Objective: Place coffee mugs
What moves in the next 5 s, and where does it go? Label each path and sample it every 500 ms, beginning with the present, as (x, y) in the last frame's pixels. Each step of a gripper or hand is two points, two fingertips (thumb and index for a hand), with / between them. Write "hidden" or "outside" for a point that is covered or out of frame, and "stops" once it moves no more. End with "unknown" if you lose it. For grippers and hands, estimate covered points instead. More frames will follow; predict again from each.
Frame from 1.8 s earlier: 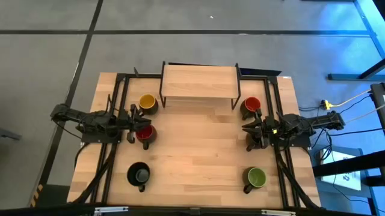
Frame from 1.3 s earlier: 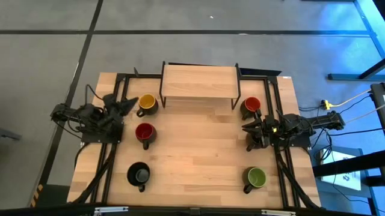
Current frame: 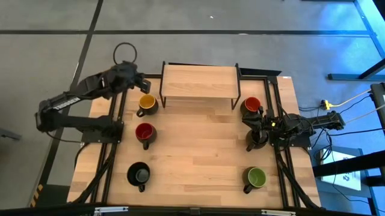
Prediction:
black mug with yellow interior: (148, 105) (148, 105) (148, 105) (147, 105) (147, 105) (145, 101) (147, 90) (157, 79) (168, 69) stops
robot's left gripper: (144, 75)/(145, 75) (138, 81)/(142, 82) (138, 90)/(143, 92) (137, 96)/(142, 98) (138, 101)/(142, 103) (138, 101)/(138, 101) (135, 74)/(135, 74) (152, 62)/(152, 62) (160, 62)/(161, 62) stops

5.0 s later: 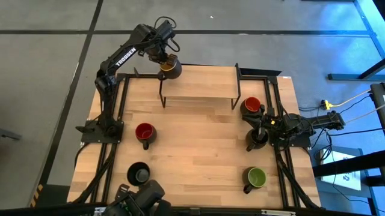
robot's left gripper: (161, 63)/(162, 63) (162, 64)/(162, 64) (162, 64)/(163, 64) (162, 64)/(163, 64) (162, 62)/(165, 63) (161, 60)/(165, 62) (161, 55)/(164, 58) (159, 61)/(161, 63) (157, 70)/(159, 72) (161, 74)/(163, 76) (164, 73)/(167, 75)

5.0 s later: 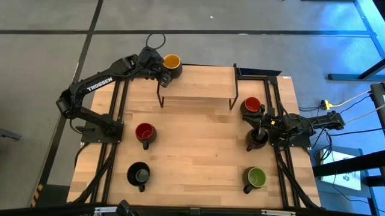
robot's left gripper: (164, 73)/(167, 75) (163, 66)/(165, 68) (180, 74)/(182, 77) (177, 70)/(179, 72) (175, 67)/(177, 69) (178, 68)/(180, 70) (171, 90)/(173, 93) (158, 108)/(159, 111) (143, 114)/(144, 118) (138, 122)/(140, 127) (142, 123)/(145, 128)
robot's right gripper: (242, 118)/(242, 116) (242, 118)/(242, 116) (242, 117)/(243, 115) (242, 117)/(242, 116) (242, 117)/(242, 116) (242, 117)/(242, 116) (242, 118)/(242, 117) (227, 119)/(227, 118) (199, 126)/(200, 124) (193, 130)/(195, 125) (193, 130)/(197, 123)

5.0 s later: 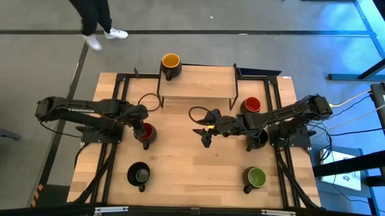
black mug with dark red interior: (146, 135) (156, 134) (167, 134) (175, 136) (177, 138) stops
black smartphone: hidden hidden hidden hidden hidden hidden (262, 2) (261, 3) (259, 5) (257, 8) (246, 13)
hand on the left: outside outside outside outside outside outside (254, 3)/(260, 7) (253, 4)/(262, 9) (251, 4)/(257, 12) (251, 4)/(255, 17) (240, 8)/(245, 22)
hand on the right: outside outside outside outside outside outside outside (267, 3)/(264, 8) (265, 5)/(263, 11) (263, 4)/(263, 13) (254, 5)/(255, 14)
robot's left gripper: (142, 123)/(145, 128) (150, 126)/(150, 126) (163, 125)/(163, 125) (173, 125)/(173, 125) (174, 127)/(175, 128) (174, 127)/(175, 130) (173, 123)/(174, 127) (157, 117)/(158, 121) (150, 119)/(151, 122) stops
robot's right gripper: (193, 130)/(197, 123) (192, 131)/(196, 125) (193, 132)/(196, 125) (197, 133)/(201, 126) (198, 133)/(202, 126) (198, 133)/(202, 126) (194, 132)/(198, 126) (187, 128)/(192, 121) (187, 126)/(193, 121) (184, 130)/(191, 125) (181, 131)/(187, 127)

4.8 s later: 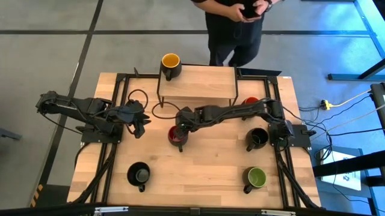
black mug with dark red interior: (178, 137) (180, 139) (181, 138) (186, 134) (190, 132) stops
black smartphone: (250, 11) (239, 16) (233, 15) (229, 11) (227, 10) (227, 12) (228, 12) (226, 12) (227, 12) (230, 13) (234, 13)
hand on the left: (244, 8)/(250, 21) (235, 10)/(239, 24) (230, 8)/(231, 21) (226, 4)/(226, 17) (225, 4)/(225, 16) (225, 6)/(225, 17) (226, 7)/(225, 18) (225, 6)/(222, 18) (225, 6)/(223, 18) (229, 6)/(228, 18) (232, 6)/(232, 18)
robot's right gripper: (181, 130)/(187, 126) (182, 132)/(187, 129) (186, 131)/(186, 131) (191, 122)/(191, 122) (198, 124)/(198, 124) (197, 128)/(197, 127) (194, 128)/(199, 122) (195, 129)/(200, 121) (204, 144)/(209, 136) (203, 149)/(207, 141) (196, 150)/(201, 143)

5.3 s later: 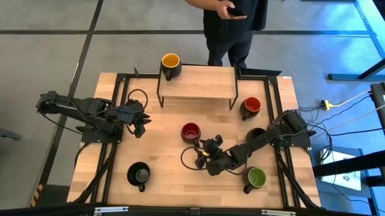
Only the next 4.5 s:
black mug with dark red interior: (191, 134) (190, 134) (186, 131) (184, 117) (190, 91) (194, 74) (194, 70) (193, 69) stops
black smartphone: (236, 13) (234, 19) (240, 20) (242, 19) (245, 17) (248, 16) (243, 16) (234, 18) (226, 19) (235, 17)
hand on the left: (234, 7)/(235, 19) (232, 12)/(231, 25) (237, 13)/(235, 26) (239, 12)/(238, 24) (241, 11)/(241, 23) (244, 9)/(243, 21) (239, 10)/(239, 22) (231, 12)/(231, 24) (224, 14)/(223, 26) (232, 11)/(232, 24)
hand on the right: outside (265, 36)/(267, 43) (251, 40)/(256, 44) (249, 37)/(253, 39) (250, 35)/(254, 36) (248, 35)/(251, 37) (251, 34)/(253, 38) (256, 34)/(258, 38) (260, 33)/(263, 39) (259, 33)/(262, 38)
robot's left gripper: (150, 118)/(151, 120) (150, 118)/(151, 120) (149, 121)/(150, 124) (140, 116)/(140, 120) (136, 113)/(137, 117) (137, 110)/(137, 114) (137, 108)/(137, 111) stops
robot's right gripper: (194, 147)/(199, 141) (196, 144)/(197, 142) (193, 144)/(194, 143) (185, 130)/(186, 129) (191, 101)/(193, 100) (194, 83)/(195, 82) (192, 78)/(194, 77) (190, 77)/(192, 76) stops

